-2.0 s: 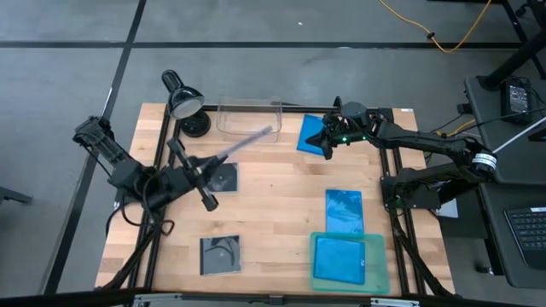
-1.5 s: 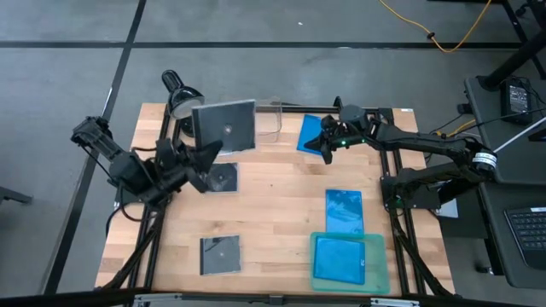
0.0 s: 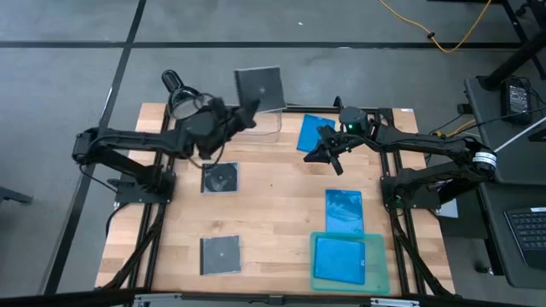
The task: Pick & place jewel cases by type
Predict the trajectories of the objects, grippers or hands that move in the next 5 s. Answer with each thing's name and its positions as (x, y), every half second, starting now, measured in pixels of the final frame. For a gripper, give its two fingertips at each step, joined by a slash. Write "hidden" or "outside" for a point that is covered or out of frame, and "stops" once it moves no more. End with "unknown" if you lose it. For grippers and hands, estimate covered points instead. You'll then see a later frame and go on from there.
dark CD jewel case: (260, 90) (260, 95) (261, 102) (262, 108) (272, 114) (279, 117) (281, 117) (277, 122) (275, 125) (271, 130) (270, 131)
clear plastic bin: (249, 120) (249, 120) (249, 120) (249, 120) (257, 121) (263, 121) (266, 123) stops
robot's left gripper: (259, 101)/(259, 101) (258, 104)/(258, 104) (261, 117)/(261, 117) (258, 116)/(258, 116) (271, 125)/(271, 125) (277, 123)/(278, 123) (276, 121)/(278, 121) (273, 125)/(277, 125) (267, 127)/(272, 127) (265, 114)/(270, 114) (276, 122)/(281, 123)

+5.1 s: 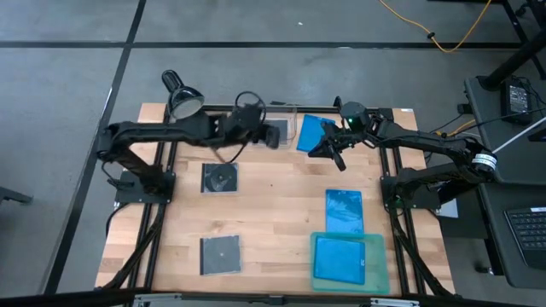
dark CD jewel case: (219, 177) (219, 177) (219, 177) (219, 177) (219, 177) (224, 177) (249, 181) stops
robot's left gripper: (273, 129)/(277, 130) (223, 168)/(223, 168) (191, 176)/(191, 176) (189, 172)/(189, 172) (201, 172)/(201, 172) (216, 177)/(216, 177) (242, 180)/(242, 180) (249, 172)/(249, 172) (230, 173)/(232, 173) (228, 174)/(234, 175) (226, 174)/(234, 175)
robot's right gripper: (309, 156)/(308, 155) (306, 153)/(306, 152) (296, 167)/(296, 166) (291, 175)/(291, 174) (290, 173)/(290, 172) (290, 175)/(290, 174) (290, 175)/(290, 174) (291, 176)/(291, 175) (293, 178)/(293, 178) (281, 180)/(281, 180) (278, 179)/(278, 179)

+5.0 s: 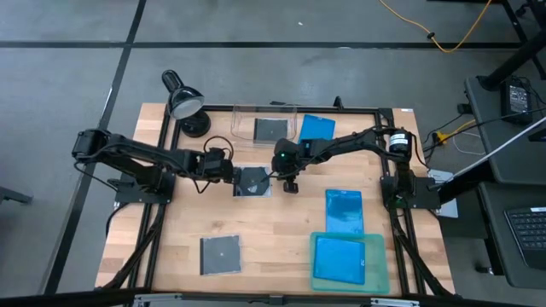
dark CD jewel case: (252, 182) (252, 182) (252, 182) (256, 180) (256, 179) (257, 179) (258, 179) (258, 179) (238, 168) (220, 162) (213, 161)
robot's left gripper: (226, 174)/(234, 175) (227, 182)/(234, 182) (232, 183)/(239, 183) (240, 180)/(246, 180) (241, 177)/(247, 178) (241, 179)/(247, 181) (242, 177)/(248, 179) (242, 177)/(250, 180) (268, 162)/(272, 163) (271, 168)/(275, 169) (244, 175)/(250, 177)

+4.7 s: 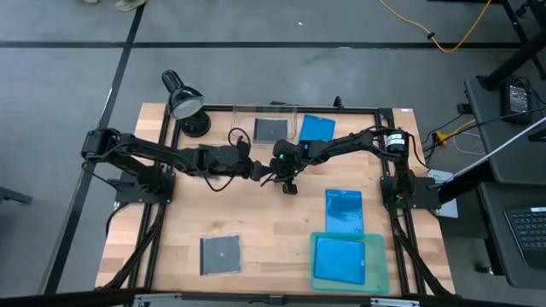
dark CD jewel case: (215, 161) (212, 161) (210, 160) (212, 161) (223, 165) (225, 167) (237, 173) (241, 176) (241, 176) (247, 178) (259, 186)
robot's left gripper: (268, 169)/(273, 170) (232, 174)/(233, 175) (207, 174)/(207, 174) (218, 182)/(218, 182) (248, 176)/(249, 176) (221, 178)/(221, 178) (240, 188)/(240, 188) (246, 164)/(246, 164) (222, 158)/(222, 158) (225, 170)/(225, 170) (242, 192)/(242, 192)
robot's right gripper: (276, 183)/(276, 182) (276, 183)/(276, 183) (276, 183)/(276, 183) (277, 183)/(277, 183) (277, 184)/(277, 184) (277, 184)/(277, 184) (277, 184)/(277, 184) (277, 186)/(277, 186) (277, 188)/(277, 187) (279, 189)/(279, 189) (284, 191)/(284, 191)

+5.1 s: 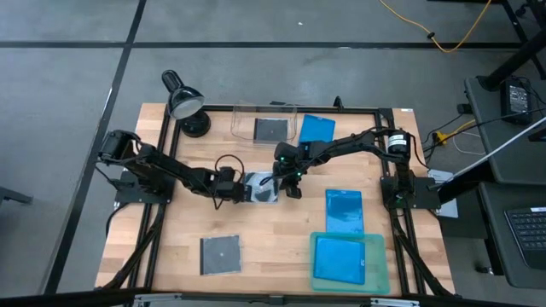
dark CD jewel case: (261, 188) (261, 188) (260, 188) (260, 188) (262, 188) (263, 184) (265, 179) (267, 175) (264, 177) (267, 176) (269, 174)
robot's left gripper: (240, 193)/(240, 193) (236, 185)/(237, 185) (237, 185)/(246, 186) (244, 190)/(253, 192) (247, 188)/(256, 190) (248, 181)/(257, 183) (255, 175)/(263, 176) (265, 181)/(272, 183) (265, 180)/(273, 181) (266, 177)/(273, 179) (275, 177)/(281, 178)

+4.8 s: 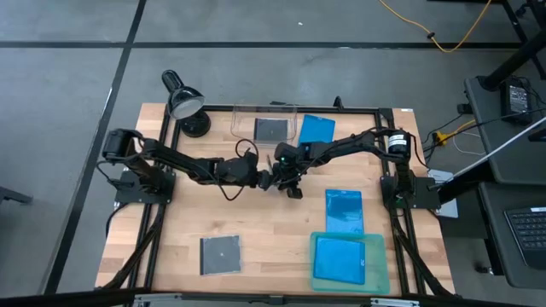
dark CD jewel case: (270, 175) (269, 174) (269, 173) (269, 172) (268, 172) (268, 171) (265, 172) (261, 172) stops
robot's left gripper: (274, 177)/(280, 178) (272, 174)/(278, 175) (269, 177)/(272, 177) (266, 175)/(271, 176) (266, 174)/(272, 174) (267, 173)/(273, 172) (264, 175)/(270, 174) (255, 170)/(261, 170) (246, 173)/(254, 173) (247, 173)/(250, 173) (252, 170)/(253, 171)

